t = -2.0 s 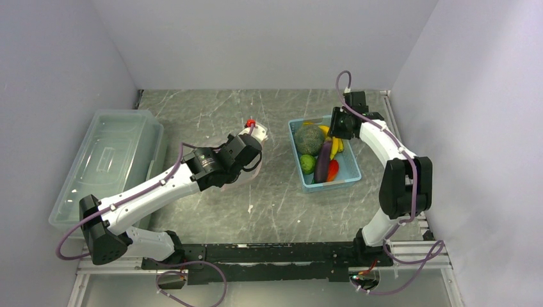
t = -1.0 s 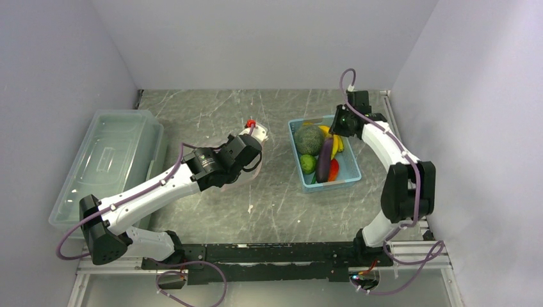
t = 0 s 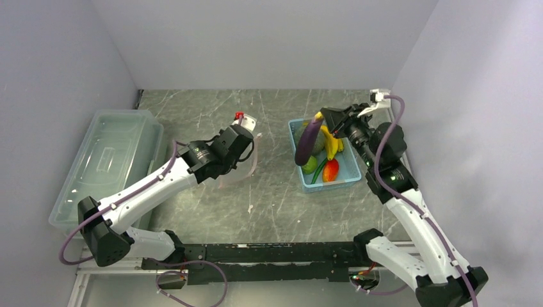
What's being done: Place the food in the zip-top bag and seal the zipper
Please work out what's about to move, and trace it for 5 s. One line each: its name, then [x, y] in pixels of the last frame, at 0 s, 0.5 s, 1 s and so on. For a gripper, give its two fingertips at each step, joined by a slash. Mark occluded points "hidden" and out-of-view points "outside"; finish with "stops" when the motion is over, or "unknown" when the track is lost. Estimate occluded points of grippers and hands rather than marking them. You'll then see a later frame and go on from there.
purple eggplant: [309, 140] [283, 139] [265, 141] [256, 151] [254, 161] [253, 170] [248, 170] [228, 173] [226, 167] [240, 150] [238, 150]
robot's left gripper: [228, 152]/[228, 152] [229, 148]/[229, 148] [233, 146]/[233, 146] [231, 143]/[231, 143] [226, 140]/[226, 140] [223, 139]/[223, 139] [224, 140]/[224, 140] [225, 142]/[225, 142] [226, 144]/[226, 144] stops
robot's right gripper: [324, 108]/[327, 108] [302, 111]/[305, 110] [285, 108]/[287, 107] [272, 130]/[274, 129] [271, 148]/[273, 145] [274, 168]/[276, 166] [270, 168]/[272, 165] [246, 168]/[248, 166] [226, 182]/[228, 179] [252, 151]/[254, 149] [250, 152]/[253, 150]

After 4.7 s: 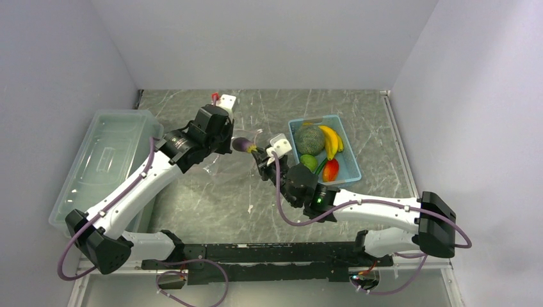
purple eggplant: [243, 145] [234, 154] [223, 162] [215, 168] [213, 171] stops
robot's right gripper: [253, 150]/[256, 148] [246, 155]/[248, 153] [233, 164]/[235, 162] [228, 165]/[230, 163] [223, 174]/[229, 168] [235, 172]/[243, 163] [258, 161]/[268, 153] [286, 130]/[303, 124] [300, 126]/[323, 122] [304, 130]/[327, 130] [300, 132]/[321, 133]

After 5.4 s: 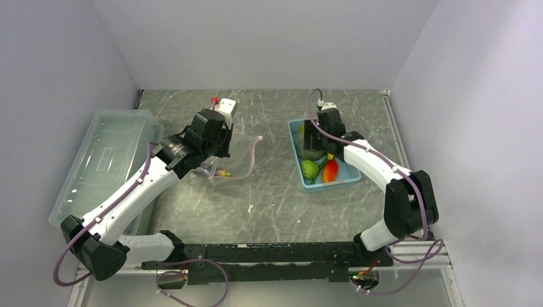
yellow banana bunch: [330, 142] [330, 143] [330, 143] [331, 142] [331, 141] [329, 140] [327, 132] [325, 139] [322, 145] [321, 153] [321, 152]
dark green melon: [312, 146] [311, 143] [310, 140] [310, 139] [310, 139] [308, 137] [307, 136] [307, 136] [305, 134] stops
small green lime: [310, 169] [309, 167] [308, 165] [308, 165] [308, 165] [304, 161] [302, 159] stops
long green chili: [320, 169] [319, 169] [319, 169] [319, 169] [319, 169] [316, 166] [314, 164] stops
robot's right gripper: [305, 144]/[322, 143] [309, 161]/[325, 161] [314, 145]/[335, 145] [330, 129]/[342, 130] [326, 132]/[336, 133] [328, 133]/[332, 134] [331, 129]/[333, 130] [331, 132]/[334, 132] [326, 139]/[328, 139] [316, 139]/[329, 139] [304, 116]/[319, 111]

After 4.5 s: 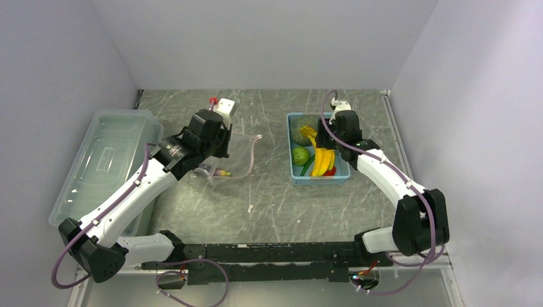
yellow banana bunch: [322, 153] [321, 152] [321, 152] [321, 152] [317, 148] [305, 147] [287, 147] [263, 149] [246, 148] [241, 144] [241, 144]
red-orange mango: [324, 170] [324, 170] [324, 170] [325, 170] [315, 173] [311, 174] [311, 174] [311, 174] hidden [311, 174] [311, 174]
robot's right gripper: [316, 139]/[329, 138] [303, 116]/[318, 111] [298, 129]/[308, 122] [303, 135]/[309, 130] [309, 127]/[310, 126] [313, 107]/[315, 107] [302, 114]/[303, 114] [273, 128]/[275, 127] [251, 131]/[252, 130] [243, 132]/[244, 131] [241, 137]/[242, 136]

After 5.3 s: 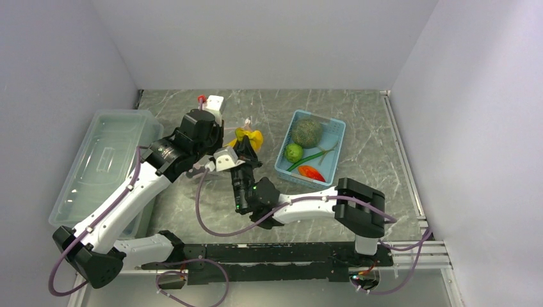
yellow banana bunch: [241, 144] [233, 147] [220, 165] [214, 162] stops
robot's right gripper: [242, 136]/[243, 135] [242, 130]/[248, 129] [239, 137]/[247, 134] [245, 139]/[254, 135] [286, 123]/[294, 121] [329, 117]/[337, 115] [344, 131]/[351, 128] [302, 147]/[314, 142] [304, 151]/[317, 145] [310, 155]/[322, 150] [313, 157]/[325, 153]

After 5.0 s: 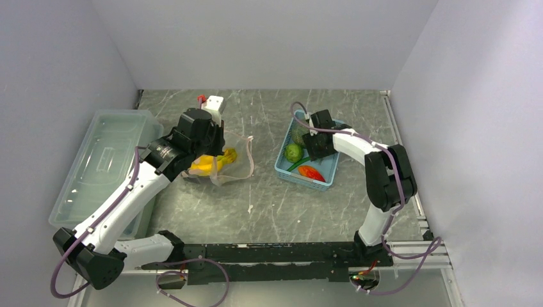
light blue basket: [310, 150] [310, 150] [310, 150] [307, 150] [300, 150] [295, 149] stops
small green lime: [294, 153] [294, 153] hidden hidden hidden [283, 144] stops
long green chili: [309, 159] [309, 159] hidden [300, 159] [294, 158] [288, 156] stops
red-orange mango: [311, 174] [311, 174] [311, 174] [306, 174] [292, 172] [282, 170] stops
robot's right gripper: [313, 159]/[325, 155] [301, 155]/[314, 150] [291, 166]/[302, 161] [278, 160]/[285, 158] [266, 142]/[272, 140] [275, 137]/[284, 134] [292, 151]/[302, 147] [302, 158]/[312, 155] [303, 158]/[313, 156] [308, 158]/[310, 157] [311, 158]/[311, 158]

